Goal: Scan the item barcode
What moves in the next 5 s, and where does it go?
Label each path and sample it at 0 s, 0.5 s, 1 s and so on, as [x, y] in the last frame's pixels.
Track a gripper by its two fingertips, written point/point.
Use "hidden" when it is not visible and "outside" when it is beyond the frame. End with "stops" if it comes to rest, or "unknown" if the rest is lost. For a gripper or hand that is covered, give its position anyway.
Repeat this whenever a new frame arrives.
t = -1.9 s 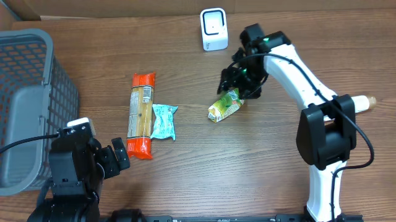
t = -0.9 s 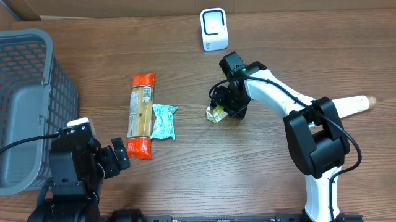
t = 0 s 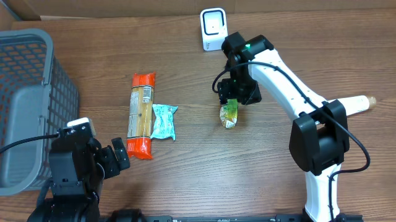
green snack packet: [230, 108] [230, 107] [229, 108] [227, 109] [221, 112] [220, 112] [219, 112] [218, 112] [220, 105] [230, 75] hidden
robot's right gripper: [223, 106]/[244, 104] [226, 117]/[243, 120] [233, 117]/[236, 118] [232, 117]/[234, 116] [208, 127]/[219, 122] [226, 100]/[253, 97] [215, 126]/[233, 124] [218, 123]/[225, 124] [223, 123]/[223, 123] [238, 75]/[238, 75] [255, 6]/[255, 6]

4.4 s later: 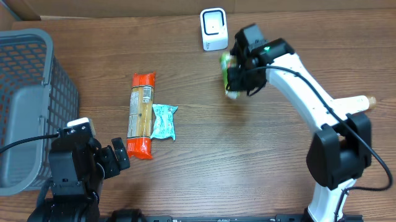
green snack packet: [230, 75] hidden hidden hidden [225, 7] [226, 8] [222, 12] [211, 3] [272, 40] [332, 80] [322, 86]
robot's right gripper: [233, 89]/[234, 89] [254, 25]/[255, 24] outside [242, 6]/[242, 6] [236, 15]/[236, 15] [240, 14]/[240, 14] [232, 18]/[232, 18] [233, 23]/[233, 23] [324, 49]/[324, 49] [325, 83]/[325, 84] [311, 86]/[318, 96]

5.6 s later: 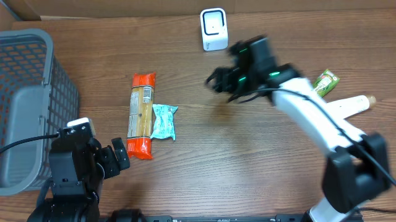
teal wipes packet: [164, 122] [164, 122] [165, 123] [201, 123] [210, 123] [208, 124] [207, 124] [199, 124] [197, 101] [216, 53] [225, 21]
robot's right gripper: [206, 84]/[222, 86] [170, 126]/[183, 125] [167, 135]/[173, 133] [223, 124]/[232, 120] [205, 114]/[220, 110] [207, 111]/[207, 111] [191, 104]/[200, 91] [205, 116]/[222, 121] [206, 122]/[206, 122] [241, 27]/[241, 27] outside

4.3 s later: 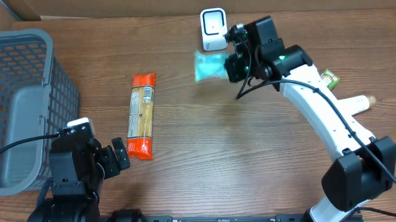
teal wipes packet: [212, 66] [221, 34] [230, 2] [230, 4] [229, 6] [218, 11] [285, 37] [329, 98] [338, 111] stops
robot's right gripper: [224, 72]/[224, 72] outside [235, 2]/[235, 2] [234, 10]/[234, 10] [233, 7]/[233, 7] [231, 9]/[231, 9] [328, 47]/[328, 47] [345, 101]/[352, 107] [301, 44]/[322, 55] [159, 90]/[178, 86] [146, 121]/[164, 117]

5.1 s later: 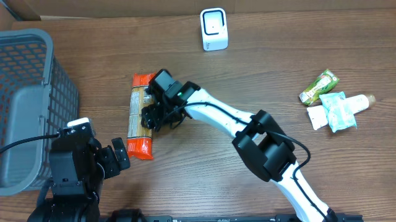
orange-ended spaghetti pack: [141, 115] [140, 117] [148, 119] [168, 121] [188, 122] [192, 123] [192, 123] [190, 124] [187, 124] [214, 112] [213, 113]
robot's right gripper: [143, 126]/[161, 120] [143, 128]/[153, 125] [157, 126]/[158, 126] [212, 103]/[212, 103] [201, 125]/[201, 125] [195, 134]/[210, 124] [190, 129]/[210, 118] [185, 138]/[204, 131] [190, 133]/[192, 133] [223, 113]/[225, 112] [191, 137]/[212, 127]

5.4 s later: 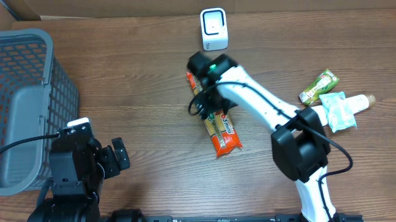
orange-ended spaghetti pack: [213, 113] [213, 113] [211, 109] [209, 104] hidden hidden [228, 22] [229, 23] [229, 28] [300, 30] [338, 69]
robot's right gripper: [206, 118]/[231, 106] [204, 129]/[229, 119] [216, 123]/[221, 121] [213, 89]/[218, 87] [219, 31]/[224, 28] [239, 23]/[243, 19] [241, 31]/[244, 27] [242, 30]/[244, 26] [243, 34]/[245, 30] [272, 23]/[280, 23] [339, 89]/[342, 94]

